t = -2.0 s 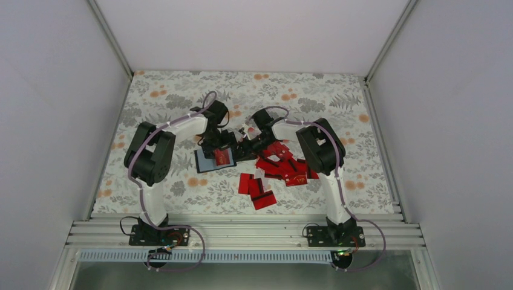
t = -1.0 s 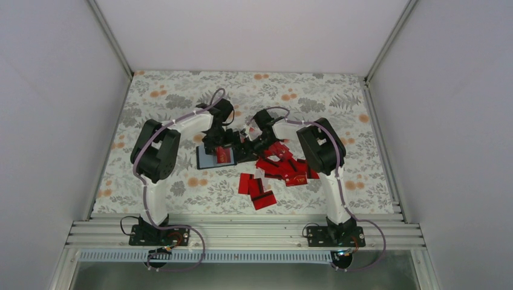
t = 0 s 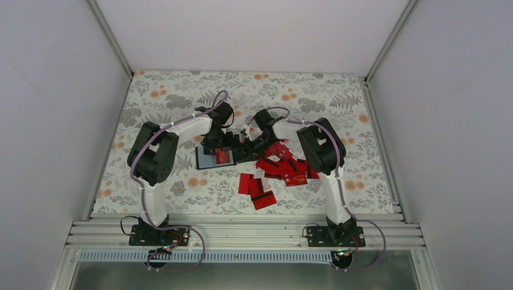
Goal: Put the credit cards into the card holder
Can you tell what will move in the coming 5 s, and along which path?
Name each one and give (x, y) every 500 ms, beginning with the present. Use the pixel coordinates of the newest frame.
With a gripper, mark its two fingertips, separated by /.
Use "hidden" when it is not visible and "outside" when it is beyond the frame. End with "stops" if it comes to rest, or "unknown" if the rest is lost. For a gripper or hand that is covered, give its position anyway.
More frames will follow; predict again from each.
robot's left gripper: (217, 155)/(239, 151) (219, 154)/(241, 149) (216, 148)/(237, 143) (193, 163)/(211, 158) (192, 162)/(207, 156) (194, 158)/(209, 152) (197, 156)/(211, 151) (197, 155)/(211, 149) (202, 153)/(214, 148) (214, 142)/(226, 138) (213, 136)/(229, 133)
robot's right gripper: (235, 161)/(238, 162) (236, 160)/(239, 161) (236, 158)/(238, 159) (236, 158)/(239, 158) (234, 151)/(236, 152) (232, 154)/(234, 154) stops

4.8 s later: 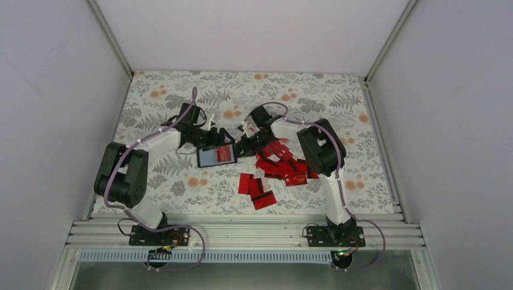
robot's left gripper: (221, 145)/(234, 141) (190, 150)/(209, 145) (197, 151)/(213, 145) (204, 144)/(216, 137) (210, 140)/(220, 133) (224, 145)/(233, 137) (225, 145)/(236, 139) (223, 145)/(235, 141) (223, 146)/(233, 142) stops
robot's right gripper: (235, 157)/(236, 157) (235, 157)/(236, 157) (235, 157)/(236, 157) (235, 157)/(236, 157) (235, 157)/(236, 157) (234, 156)/(235, 157) (236, 155)/(237, 155) (239, 149)/(244, 149) (234, 148)/(243, 148) (238, 144)/(247, 143) (237, 146)/(247, 144)

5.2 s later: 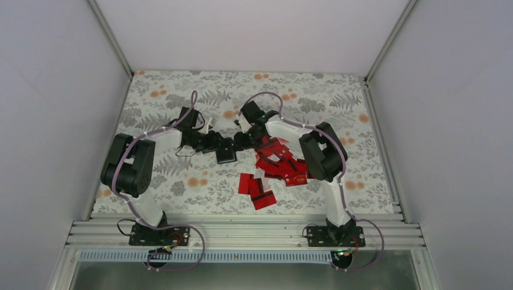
robot's right gripper: (234, 149)/(243, 147) (237, 147)/(245, 145) (240, 147)/(248, 145) (238, 138)/(246, 138) (238, 141)/(243, 142) (234, 146)/(238, 147) (233, 146)/(236, 147) (230, 145)/(233, 146) stops

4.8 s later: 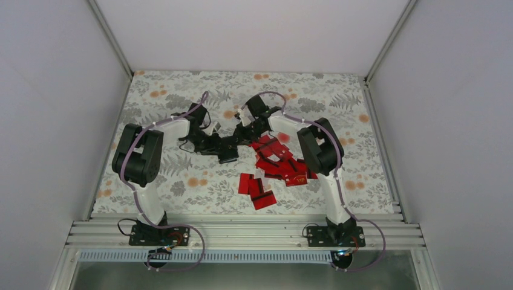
black card holder: (228, 150) (228, 150) (228, 150) (227, 150) (227, 150) (227, 150) (222, 148) (217, 145) (209, 142) stops
robot's left gripper: (219, 153)/(225, 152) (219, 153)/(225, 152) (219, 153)/(225, 152) (219, 153)/(225, 152) (219, 153)/(223, 153) (219, 153)/(224, 152) (209, 147)/(220, 146) (197, 141)/(209, 141) (174, 128)/(193, 128) (142, 105)/(173, 103) (132, 126)/(159, 121)
robot's right gripper: (230, 144)/(232, 144) (229, 145)/(231, 145) (229, 145)/(231, 146) (227, 146)/(229, 146) (226, 147)/(227, 147) (225, 147)/(227, 146) (234, 152)/(242, 149) (225, 153)/(231, 151) (211, 143)/(218, 142) (219, 79)/(244, 70) (276, 104)/(305, 94)

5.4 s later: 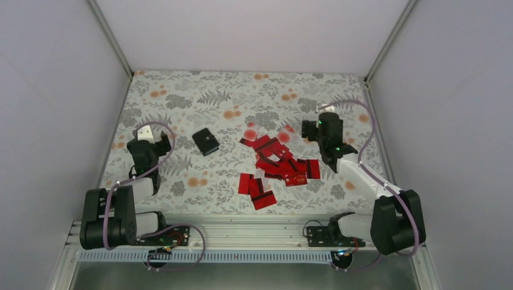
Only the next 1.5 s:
robot's left gripper: (138, 137)/(162, 131) (141, 127)/(166, 123) (149, 126)/(175, 125) (150, 126)/(175, 125)
robot's right gripper: (306, 120)/(332, 119) (315, 125)/(339, 126) stops

